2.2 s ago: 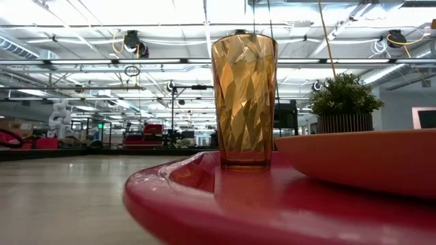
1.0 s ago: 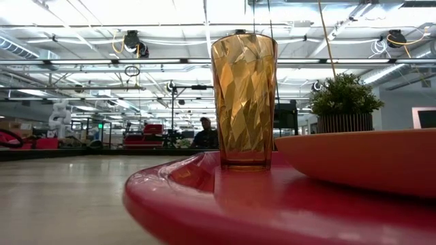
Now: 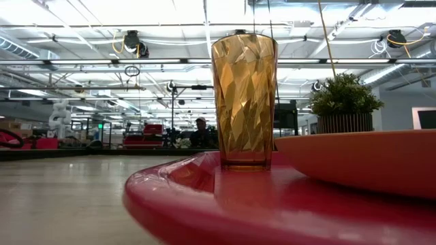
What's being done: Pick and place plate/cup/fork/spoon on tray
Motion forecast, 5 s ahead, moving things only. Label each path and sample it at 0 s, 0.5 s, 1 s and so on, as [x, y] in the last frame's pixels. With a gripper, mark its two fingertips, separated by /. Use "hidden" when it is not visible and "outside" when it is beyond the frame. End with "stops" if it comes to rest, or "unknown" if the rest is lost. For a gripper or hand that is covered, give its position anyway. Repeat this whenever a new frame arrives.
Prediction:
robot's right gripper: outside outside outside [430, 132]/[430, 132] outside outside [435, 143]/[435, 143] [400, 78]/[400, 78] [393, 60]/[393, 60] stops

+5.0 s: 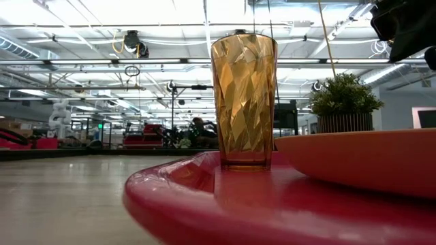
robot's left gripper: outside outside outside outside outside outside outside [114, 25]/[118, 22] outside outside outside
robot's right gripper: [393, 60]/[393, 60] [392, 58]/[392, 58] [399, 53]/[399, 53] [398, 51]/[398, 51] [397, 50]/[397, 50] [360, 16]/[360, 16] outside outside outside outside outside

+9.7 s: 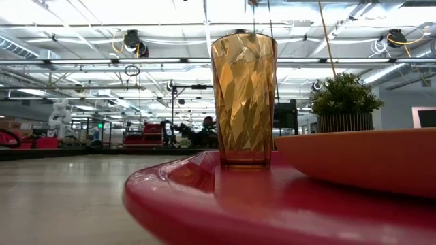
metal spoon: [254, 2] [254, 2] [255, 2] [261, 2] [285, 3] [313, 12] [340, 20] hidden hidden hidden hidden
robot's left gripper: outside outside outside outside outside outside outside [139, 1]/outside stops
robot's right gripper: outside outside outside outside outside outside [350, 0]/[354, 5] outside outside outside outside

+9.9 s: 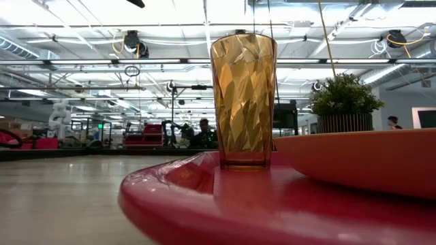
robot's left gripper: [145, 6]/outside [145, 6]/outside [146, 6]/outside [146, 6]/outside [146, 6]/outside [151, 2]/outside [151, 2]/outside [153, 0]/outside [153, 0]/outside [153, 0]/outside [159, 2]/outside

